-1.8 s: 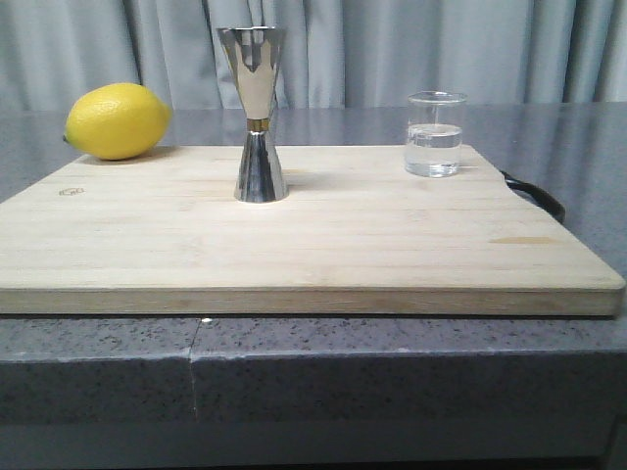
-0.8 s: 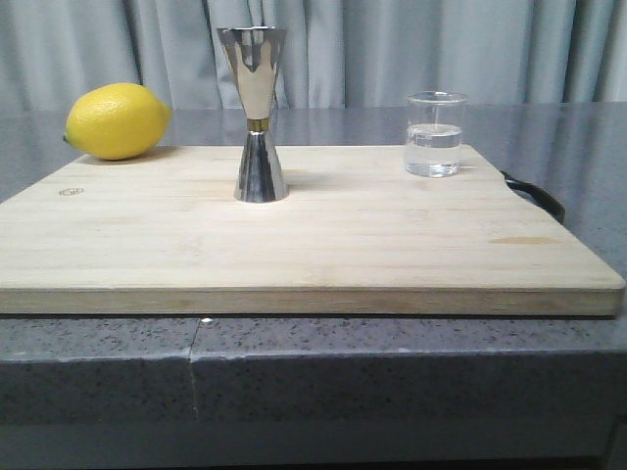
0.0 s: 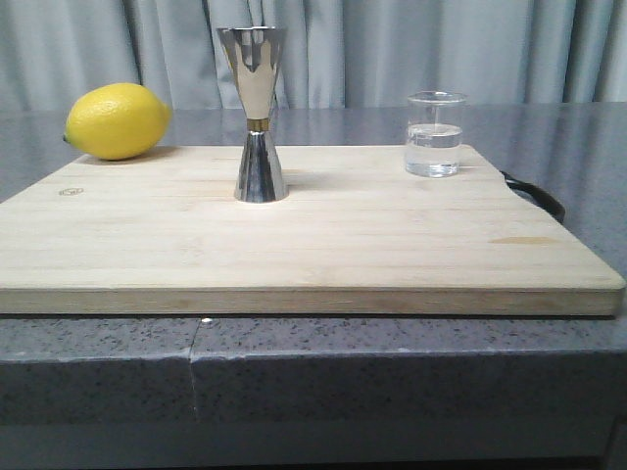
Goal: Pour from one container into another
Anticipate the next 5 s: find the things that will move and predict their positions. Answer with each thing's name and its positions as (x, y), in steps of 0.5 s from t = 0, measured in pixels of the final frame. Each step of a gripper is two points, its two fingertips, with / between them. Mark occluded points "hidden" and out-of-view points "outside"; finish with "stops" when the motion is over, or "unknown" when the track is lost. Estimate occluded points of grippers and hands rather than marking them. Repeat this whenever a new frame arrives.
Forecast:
robot's left gripper: outside outside outside outside outside outside outside outside outside/(13, 43) (69, 112)/(88, 108) (164, 123)/(180, 122)
robot's right gripper: outside outside outside outside outside outside outside outside (536, 98)/(605, 99) (516, 111)/(581, 111) (515, 105)/(581, 104)

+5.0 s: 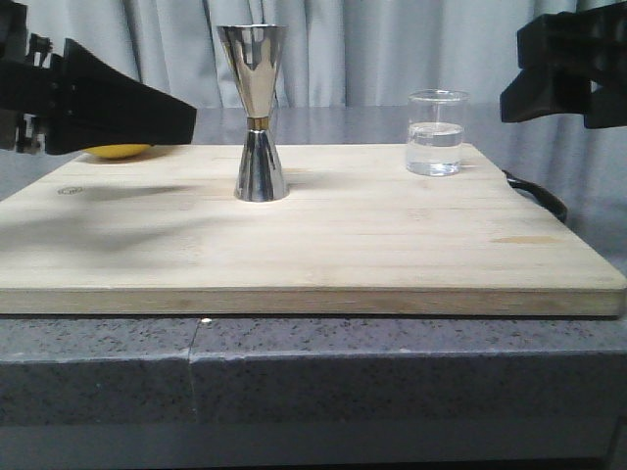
steel double jigger: (258, 115) (258, 115) (258, 115) (258, 114) (260, 111) (263, 108) (286, 69) (303, 41) stops
robot's left gripper: (164, 123)/(180, 122) (199, 117)/(216, 116) (252, 126)/(269, 125) (292, 134)/(309, 135) (297, 138)/(310, 139) (305, 131)/(309, 131) (327, 63)/(332, 60) (349, 56)/(354, 53) stops
robot's right gripper: (515, 105)/(581, 104) (515, 102)/(580, 102) (514, 98)/(580, 98) (514, 94)/(580, 94) (514, 93)/(580, 93) (511, 88)/(577, 86) (463, 112)/(525, 106) (426, 116)/(484, 108) (401, 116)/(455, 108) (395, 131)/(443, 124) (398, 126)/(440, 119)

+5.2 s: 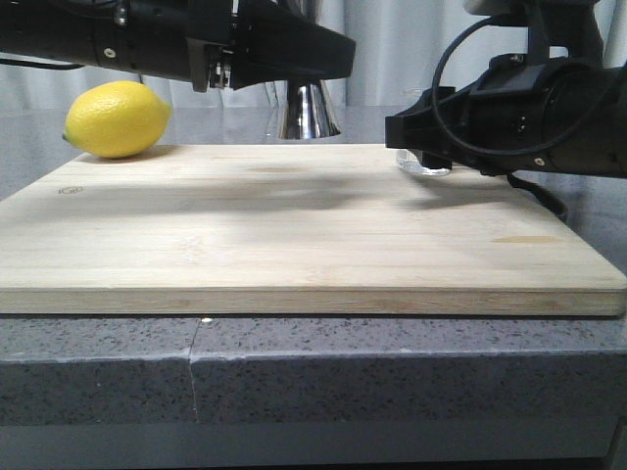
steel double jigger: (303, 46) (302, 69) (303, 74) (303, 75) (303, 75) (302, 79) (301, 83) (301, 85) (301, 85) (301, 86) (300, 91)
small glass beaker: (427, 132) (431, 75) hidden hidden hidden hidden hidden hidden hidden hidden hidden
robot's left gripper: (349, 61)/(353, 58) (346, 87)/(350, 85) (348, 90)/(350, 88) (348, 91)/(350, 89) (348, 91)/(350, 89) (348, 92)/(350, 90) (346, 101)/(348, 100) (346, 101)/(348, 100) (346, 101)/(348, 100) (346, 101)/(348, 100) (345, 106)/(347, 106)
robot's right gripper: (398, 125)/(439, 119) (404, 31)/(448, 16) outside outside outside outside outside outside outside outside outside

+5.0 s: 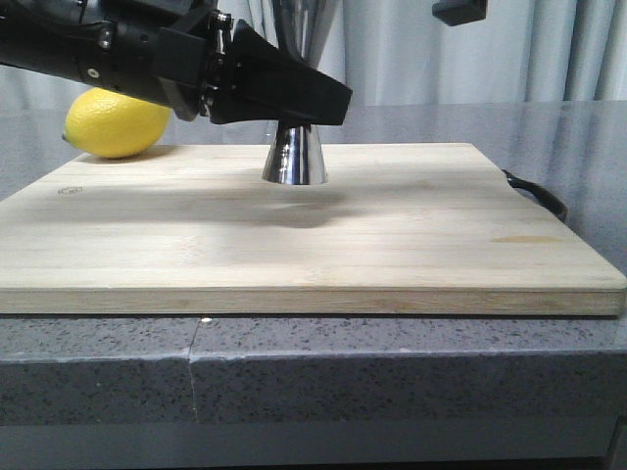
small glass beaker: hidden hidden hidden hidden hidden hidden hidden (484, 2) (431, 97) (426, 112) (421, 127)
robot's right gripper: outside outside outside outside outside outside outside outside (404, 88)/(437, 82) (391, 120)/(422, 113) (382, 125)/(424, 112)

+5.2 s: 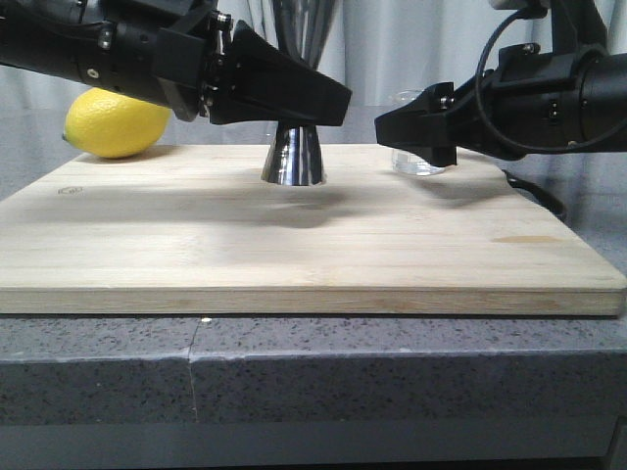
steel double jigger: (300, 92) (291, 89) (251, 73) (205, 57) (194, 103) (191, 115) (190, 117) stops
robot's left gripper: (344, 107)/(346, 107) (341, 104)/(343, 104) (294, 90)/(296, 90) (243, 79)/(245, 79) (233, 133)/(235, 134) (232, 134)/(234, 135) (231, 137)/(235, 140) (229, 137)/(235, 140) (151, 99)/(152, 95) outside outside
robot's right gripper: (380, 126)/(427, 111) (402, 46)/(455, 29) outside outside outside outside outside outside outside outside outside

